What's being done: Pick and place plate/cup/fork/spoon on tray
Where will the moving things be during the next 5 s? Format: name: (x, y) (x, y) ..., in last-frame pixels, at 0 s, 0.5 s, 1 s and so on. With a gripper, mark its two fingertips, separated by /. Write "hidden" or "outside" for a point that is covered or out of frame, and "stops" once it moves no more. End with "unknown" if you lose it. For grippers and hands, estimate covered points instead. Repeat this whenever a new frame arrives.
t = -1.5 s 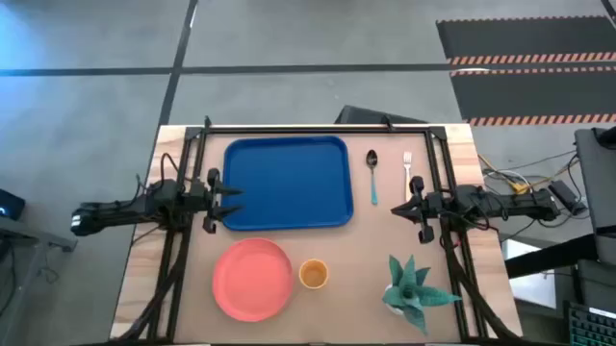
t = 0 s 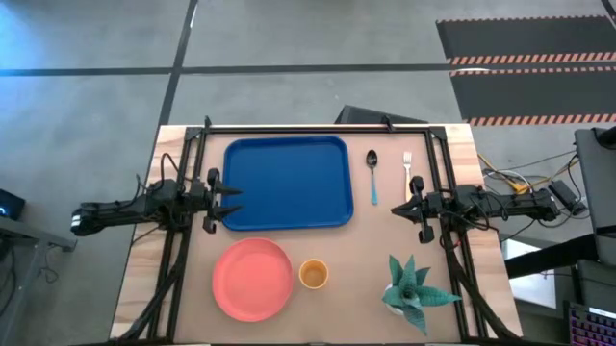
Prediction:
robot's right gripper: (389, 213)/(389, 213) (390, 210)/(390, 210) (390, 204)/(390, 204) (390, 199)/(390, 199) (393, 195)/(393, 195) (398, 186)/(398, 185) (388, 167)/(394, 161) (401, 174)/(408, 171) (393, 176)/(400, 174) (390, 174)/(397, 173) (401, 186)/(409, 184)

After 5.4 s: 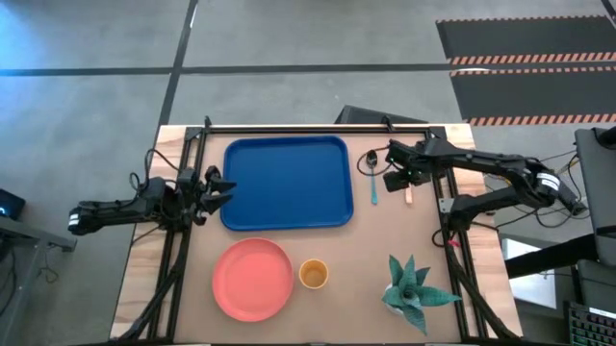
fork with pink handle: (408, 178) (408, 178) (408, 178) (408, 178) (379, 176) (350, 173) (335, 178) (323, 183) stops
robot's right gripper: (403, 182)/(410, 180) (403, 175)/(410, 172) (402, 172)/(408, 169) (404, 171)/(407, 169) (399, 161)/(400, 161) (350, 152)/(350, 152) (319, 178)/(319, 178) (318, 174)/(318, 174) (315, 181)/(315, 181) (319, 176)/(319, 176) (316, 176)/(319, 175)

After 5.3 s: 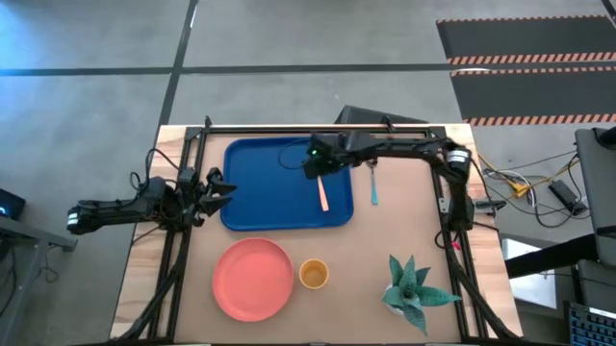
spoon with blue handle: (372, 177) (372, 177) (372, 177) (372, 177) (372, 177) (368, 174) (354, 171) (329, 179) stops
robot's left gripper: (236, 188)/(232, 197) (236, 188)/(232, 197) (236, 188)/(232, 197) (239, 188)/(234, 197) (239, 185)/(236, 195) (239, 185)/(235, 195) (239, 185)/(236, 195) (242, 188)/(239, 198) (242, 190)/(239, 199) (242, 190)/(239, 199) (246, 202)/(243, 209)
robot's right gripper: (323, 167)/(327, 166) (365, 175)/(369, 174) (367, 187)/(371, 186) (371, 173)/(375, 172) (368, 173)/(372, 172) (371, 174)/(372, 174) (348, 163)/(348, 163) (327, 175)/(328, 175) (329, 177)/(329, 177) (328, 175)/(330, 174) (315, 157)/(317, 156)

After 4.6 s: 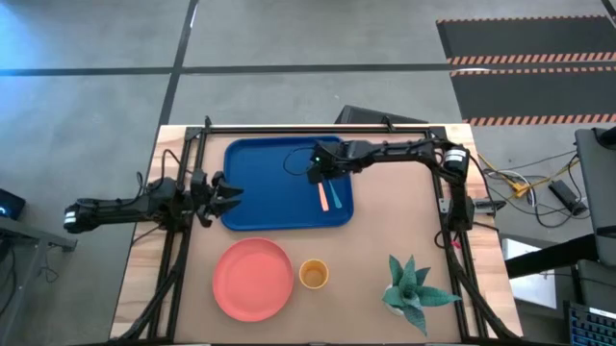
pink plate: (252, 280) (252, 280) (252, 280) (252, 280) (252, 280) (252, 280) (263, 244) (271, 206) (272, 190) stops
yellow cup: (313, 274) (313, 274) (313, 274) (313, 274) (313, 274) (313, 274) (324, 272) (337, 269) (343, 264) (343, 259) (343, 258)
robot's left gripper: (243, 192)/(241, 200) (247, 210)/(244, 216) (249, 231)/(246, 238) (248, 229)/(246, 238) (248, 237)/(248, 247) (252, 241)/(252, 242) (262, 227)/(262, 227) (246, 164)/(246, 164) (254, 163)/(254, 163) (259, 163)/(259, 163) (256, 157)/(259, 162)
robot's right gripper: (325, 172)/(327, 172) (312, 155)/(313, 154) (308, 139)/(310, 137) (305, 144)/(307, 143) (305, 148)/(306, 147) (305, 148)/(306, 146) (305, 148)/(307, 146) (306, 151)/(307, 149) stops

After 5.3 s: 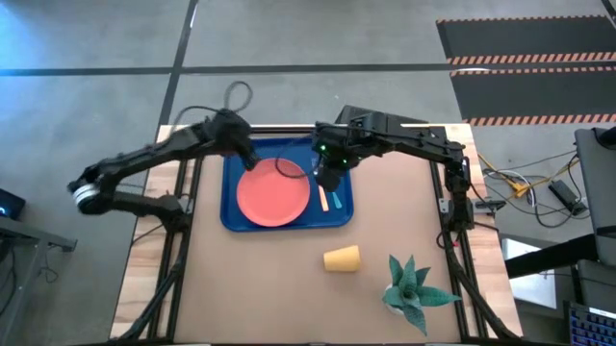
yellow cup: (343, 259) (344, 264) (344, 267) (344, 269) (343, 265) (340, 259) (333, 250) (329, 244) (327, 240) (326, 227) (317, 188)
robot's left gripper: (252, 139)/(256, 144) (214, 140)/(219, 145) (205, 141)/(209, 146) (209, 144)/(213, 149) stops
robot's right gripper: (331, 165)/(332, 164) (334, 194)/(336, 192) (351, 243)/(353, 241) (362, 269)/(364, 268) (357, 276)/(368, 273) (351, 271)/(363, 269) (343, 259)/(354, 257) (338, 248)/(348, 243) (331, 234)/(340, 228) (327, 230)/(328, 230) (309, 180)/(309, 180)

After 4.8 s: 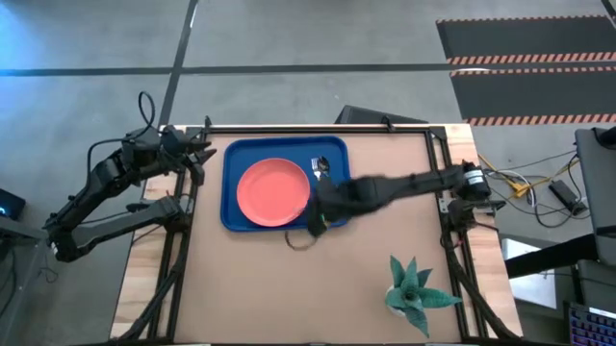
yellow cup: (324, 212) (307, 152) (309, 147) (311, 143) (307, 145) (303, 144) stops
robot's left gripper: (214, 144)/(218, 149) (207, 152)/(211, 157) (207, 152)/(212, 157) (208, 152)/(212, 157) (208, 152)/(212, 157) (209, 152)/(213, 157) (209, 152)/(213, 157) (209, 152)/(213, 157) (209, 152)/(213, 157) (233, 147)/(237, 152) (276, 126)/(280, 133)
robot's right gripper: (319, 207)/(319, 207) (291, 156)/(291, 156) (308, 135)/(308, 135) (315, 131)/(315, 131) (299, 142)/(299, 142) (294, 136)/(294, 136) (298, 145)/(298, 145) (297, 146)/(297, 146) (291, 148)/(294, 145) (283, 142)/(286, 137) (291, 153)/(294, 146)

